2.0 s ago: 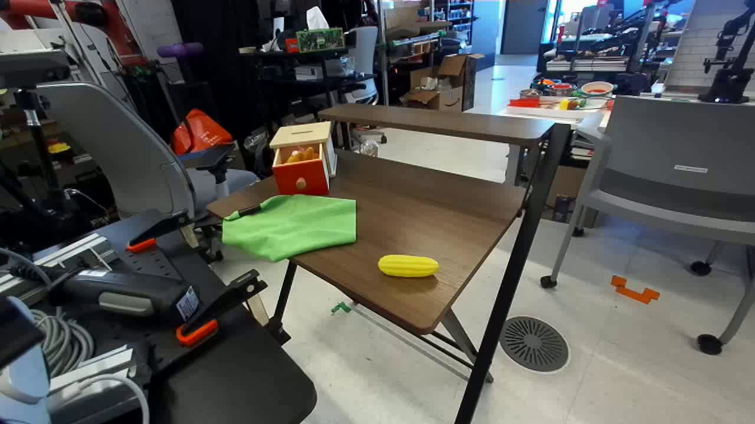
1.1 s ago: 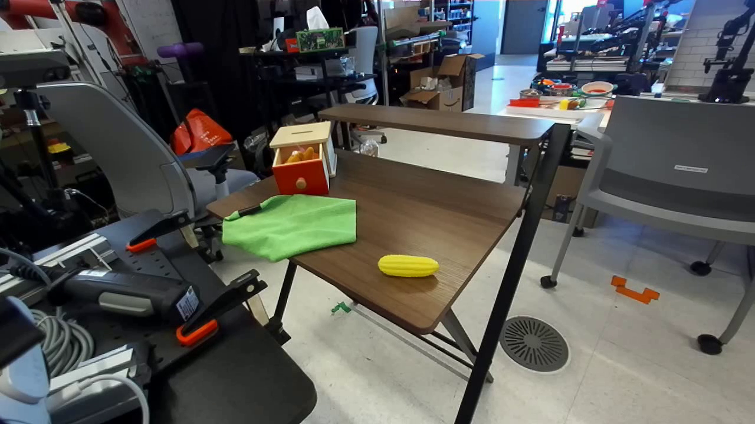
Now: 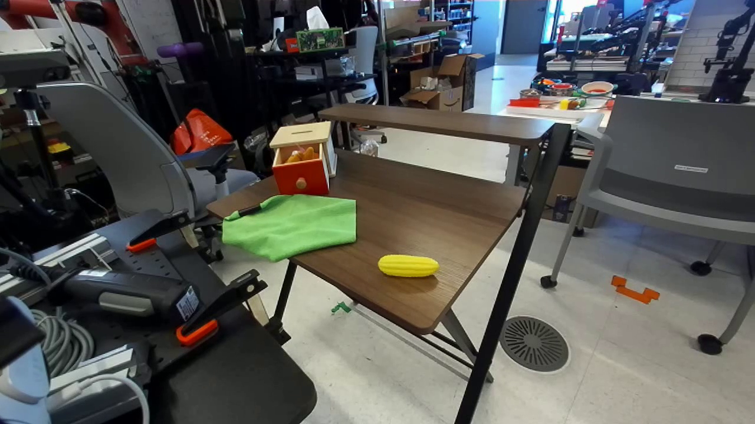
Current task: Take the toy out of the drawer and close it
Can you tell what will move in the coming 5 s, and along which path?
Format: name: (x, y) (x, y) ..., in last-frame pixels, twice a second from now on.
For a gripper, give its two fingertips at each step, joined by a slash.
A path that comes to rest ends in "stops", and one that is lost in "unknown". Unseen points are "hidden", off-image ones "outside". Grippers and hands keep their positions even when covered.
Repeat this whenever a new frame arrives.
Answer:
orange plush toy: (301, 157) (301, 157) (301, 157) (301, 157) (301, 157) (300, 157) (299, 156) (304, 143) (324, 124) (339, 156) (354, 188)
gripper: (241, 57)/(228, 59) (272, 111)/(260, 109) (284, 136)/(273, 134) (297, 146)/(287, 143) (302, 155)/(292, 151) (303, 161)/(297, 159) (299, 161)/(297, 160) (303, 141)/(302, 141) (330, 123)/(328, 123) (361, 158)/(360, 157) (362, 201)/(361, 200)

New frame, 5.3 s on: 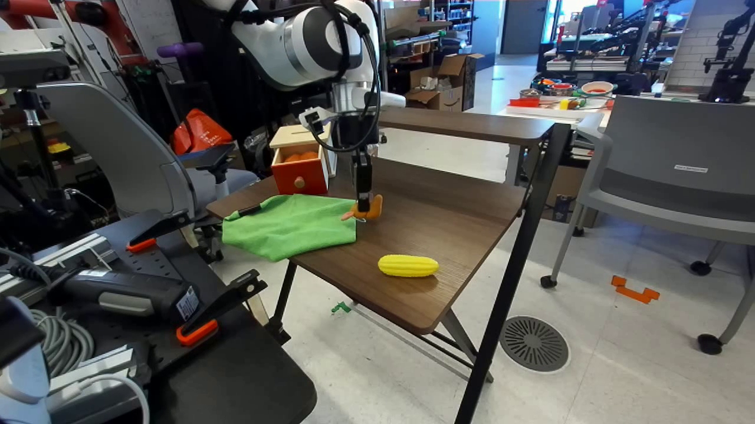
gripper: (365, 211)/(364, 210) (367, 210)/(367, 205) (342, 167)/(334, 162) (310, 159)/(289, 155) (303, 169)/(272, 173) (307, 150)/(281, 159) (312, 151)/(286, 159) (323, 154)/(294, 157) (322, 166)/(286, 166) (317, 169)/(280, 172) (310, 178)/(273, 182)

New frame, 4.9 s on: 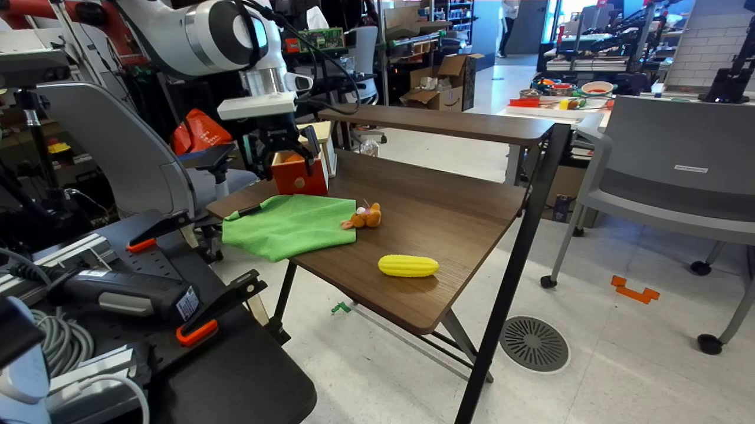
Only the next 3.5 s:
gripper: (310, 175)/(273, 179) (314, 181)/(278, 186) (316, 175)/(281, 181) (316, 168)/(282, 175) (322, 162)/(288, 170) (325, 157)/(293, 164) (328, 156)/(297, 163) (329, 150)/(298, 161)

